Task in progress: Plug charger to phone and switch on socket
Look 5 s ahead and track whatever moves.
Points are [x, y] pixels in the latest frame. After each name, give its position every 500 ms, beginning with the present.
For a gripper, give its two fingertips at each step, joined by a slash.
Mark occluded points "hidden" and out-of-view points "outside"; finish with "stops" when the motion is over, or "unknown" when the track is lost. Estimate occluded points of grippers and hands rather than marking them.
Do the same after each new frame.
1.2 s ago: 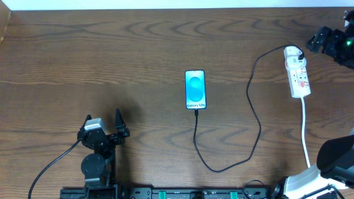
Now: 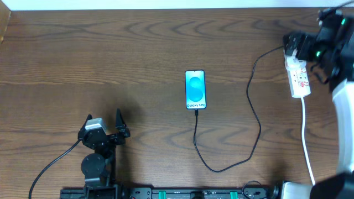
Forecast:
robot's right gripper: [284, 39]/[313, 44] [272, 77]/[299, 80] [268, 96]/[295, 98] [266, 109]/[293, 111] [268, 111]/[297, 115] [273, 108]/[304, 112] stops

